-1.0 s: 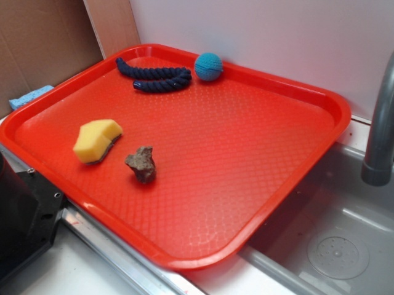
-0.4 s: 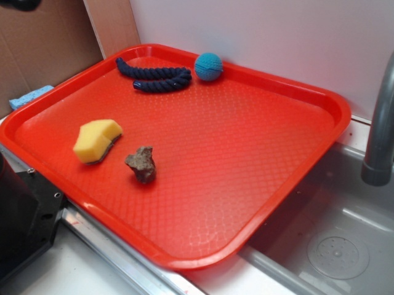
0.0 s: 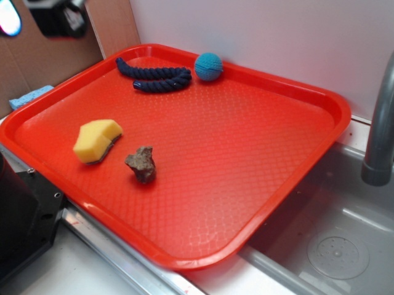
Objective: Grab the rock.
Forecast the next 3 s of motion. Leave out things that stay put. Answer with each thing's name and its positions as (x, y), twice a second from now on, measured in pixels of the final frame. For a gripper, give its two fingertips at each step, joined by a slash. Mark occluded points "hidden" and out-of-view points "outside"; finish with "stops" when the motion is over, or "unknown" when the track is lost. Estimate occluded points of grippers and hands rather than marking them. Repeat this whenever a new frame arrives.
brown rock: (142, 164) (142, 164) (142, 164) (145, 160) (147, 155) (132, 107) (105, 28)
robot's right gripper: (16, 32)/(67, 32) (55, 92)/(111, 85) (95, 139)/(148, 130) (124, 162)/(173, 157) (135, 163)/(171, 159) (135, 114)/(171, 114) (105, 32)/(136, 35)

